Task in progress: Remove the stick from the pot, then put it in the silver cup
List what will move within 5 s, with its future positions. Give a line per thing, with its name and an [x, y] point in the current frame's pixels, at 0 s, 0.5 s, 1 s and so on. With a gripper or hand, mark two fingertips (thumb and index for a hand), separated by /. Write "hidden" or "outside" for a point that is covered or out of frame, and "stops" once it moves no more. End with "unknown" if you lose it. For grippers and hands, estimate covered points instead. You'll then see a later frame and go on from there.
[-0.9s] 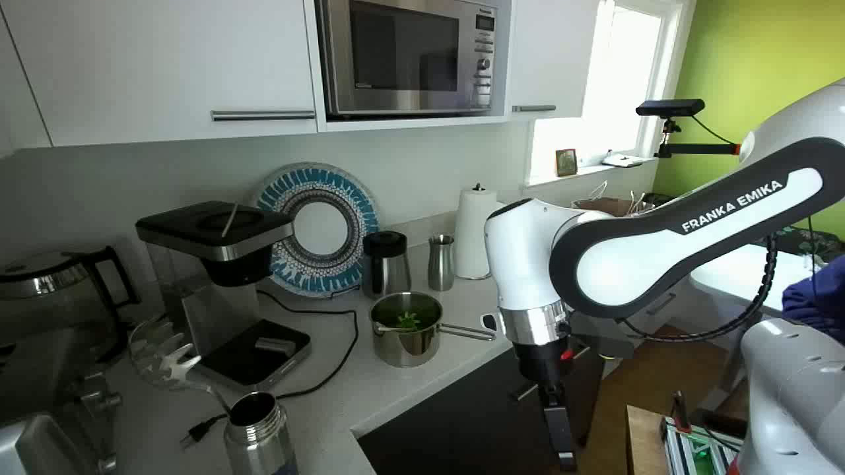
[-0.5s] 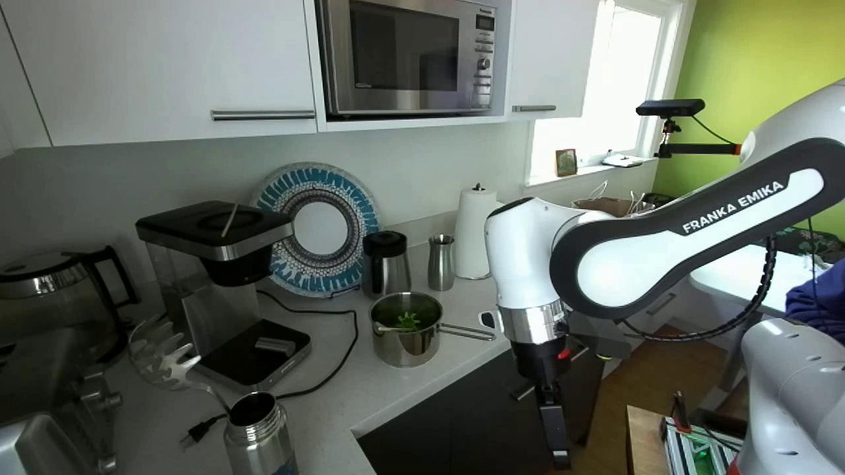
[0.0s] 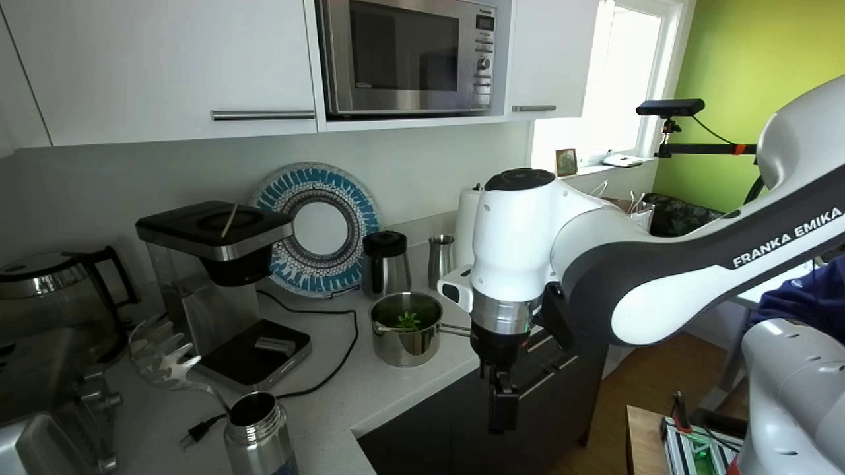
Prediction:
thin wooden stick: [399, 331] [399, 331] [399, 331] [399, 331] [399, 331] [399, 329] [402, 291] [408, 274] [434, 231] [440, 209] [436, 199]
human hand: outside outside outside outside outside outside [819, 306]/[812, 318] outside [753, 321]/[745, 331] outside outside
gripper: [486, 378]/[497, 428] [432, 325]/[442, 369] [425, 322]/[435, 366] [400, 309]/[409, 351] [382, 319]/[386, 344] [371, 328]/[372, 332] [370, 287]/[370, 291] [382, 252]/[382, 256] [412, 206]/[411, 209] [440, 157]/[438, 158] [432, 162]/[430, 163]

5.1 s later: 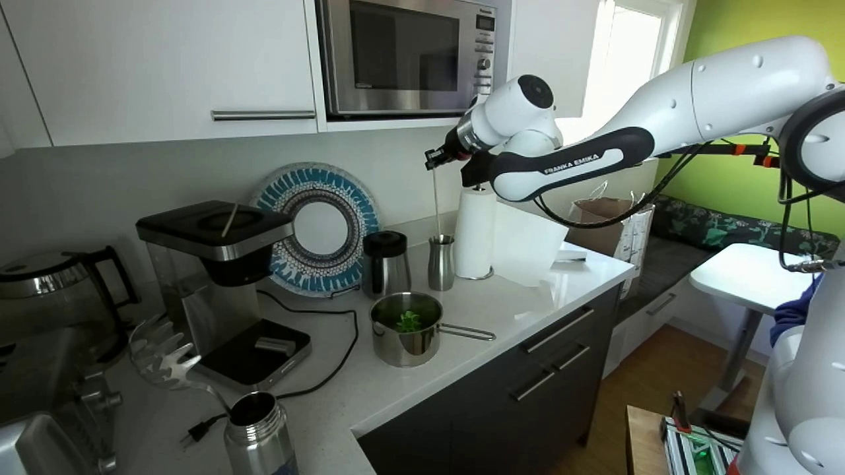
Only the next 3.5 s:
thin wooden stick: [436, 198] [434, 187] [436, 182] [446, 189] [448, 202] [445, 209] [441, 233] [441, 245]
gripper: [430, 165]/[428, 166] [432, 150]/[429, 150] [433, 145]/[431, 145] [441, 152]/[439, 152] [444, 171]/[441, 171] [441, 173]/[438, 174] [434, 177]/[432, 177] [437, 177]/[419, 182]

